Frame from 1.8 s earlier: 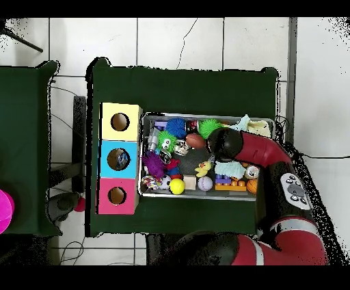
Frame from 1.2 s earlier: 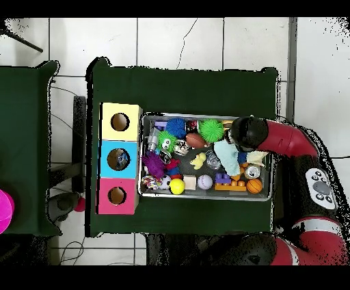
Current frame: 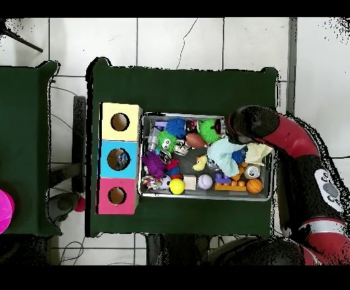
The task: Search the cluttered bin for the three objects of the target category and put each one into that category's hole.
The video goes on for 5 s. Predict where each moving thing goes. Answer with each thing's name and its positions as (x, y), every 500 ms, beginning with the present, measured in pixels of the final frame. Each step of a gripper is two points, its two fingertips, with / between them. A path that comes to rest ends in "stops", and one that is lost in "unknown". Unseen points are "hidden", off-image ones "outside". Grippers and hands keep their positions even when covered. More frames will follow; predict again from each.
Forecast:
light blue cloth: (224, 154) (224, 156) (223, 158) (223, 159) (224, 158) (227, 155) (231, 153) (232, 152) stops
pale yellow cloth: (256, 145) (256, 145) (256, 145) (257, 144) (257, 143) (259, 142) (260, 141) (262, 140) stops
brown toy football: (195, 141) (195, 141) (194, 141) (194, 142) (195, 144) (201, 150) (196, 154) (195, 155) stops
gripper: (217, 127)/(227, 125) (208, 130)/(218, 129) (203, 134)/(213, 132) (197, 137)/(207, 135) (200, 141)/(210, 139) (214, 153)/(224, 150) (212, 163)/(222, 160) (202, 169)/(212, 168) (200, 163)/(209, 162) (204, 150)/(213, 148) (202, 152)/(211, 150)

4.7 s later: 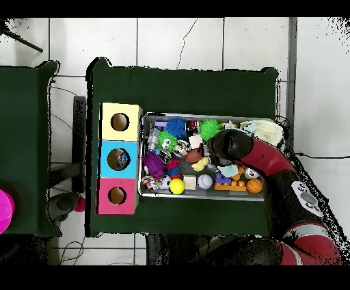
light blue cloth: (233, 150) (233, 150) (233, 150) (233, 150) (233, 150) (233, 148) (233, 145) (233, 143) (233, 142) stops
gripper: (203, 150)/(213, 148) (201, 153)/(211, 151) (201, 153)/(211, 152) (200, 154)/(210, 153) (191, 155)/(201, 152) (188, 156)/(198, 153) (190, 161)/(200, 158) (194, 168)/(203, 165) (196, 176)/(206, 173) (204, 177)/(213, 174) (206, 173)/(215, 170)

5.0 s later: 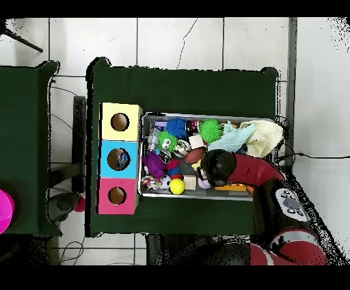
gripper: (206, 173)/(215, 169) (201, 179)/(210, 176) (201, 178)/(210, 175) (204, 171)/(213, 168) (206, 171)/(215, 167) (211, 171)/(219, 166) (214, 167)/(223, 163) (214, 166)/(223, 162) (214, 166)/(223, 162) (219, 164)/(219, 164) (215, 163)/(215, 163)

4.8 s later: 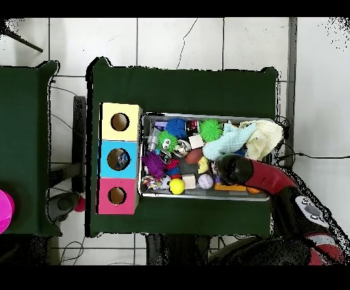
light blue cloth: (229, 141) (225, 141) (224, 141) (223, 142) (216, 148) (210, 153) (207, 158) (206, 161) stops
brown toy football: (194, 156) (186, 155) (187, 155) (185, 153) (187, 154) (189, 154) stops
yellow plush duck: (203, 165) (192, 166) (183, 164) (179, 162) stops
crushed silver can: (183, 148) (178, 146) (177, 144) (176, 141) (179, 144) stops
gripper: (217, 164)/(217, 164) (201, 163)/(201, 163) (190, 162)/(190, 162) (186, 160)/(186, 160) (179, 165)/(179, 165) (178, 179)/(178, 179) (187, 174)/(187, 174) (194, 172)/(194, 172) (207, 163)/(217, 161) (224, 151)/(234, 147) (235, 144)/(245, 139)

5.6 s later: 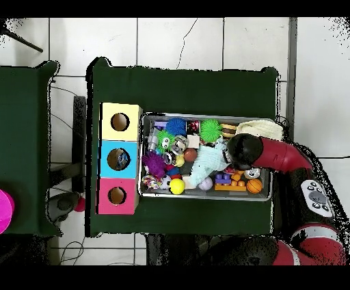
light blue cloth: (208, 162) (201, 161) (194, 162) (186, 164) (182, 165) (179, 165) (180, 166) (181, 167) (184, 167) stops
gripper: (230, 156)/(239, 153) (215, 159)/(225, 158) (201, 161)/(210, 162) (190, 166)/(198, 168) (177, 168)/(185, 170) (171, 170)/(179, 171) (178, 180)/(188, 179) (189, 176)/(200, 175) (207, 169)/(218, 167) (226, 151)/(237, 148) (231, 143)/(241, 140)

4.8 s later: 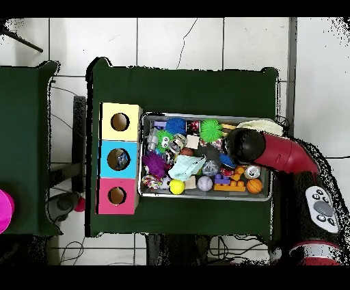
gripper: (230, 145)/(241, 142) (229, 144)/(239, 141) (221, 149)/(230, 146) (219, 153)/(228, 151) (218, 155)/(228, 152) (215, 161)/(224, 159) (206, 168)/(215, 166) (204, 169)/(213, 167) (205, 167)/(214, 164) (209, 158)/(218, 154) (215, 152)/(215, 152)

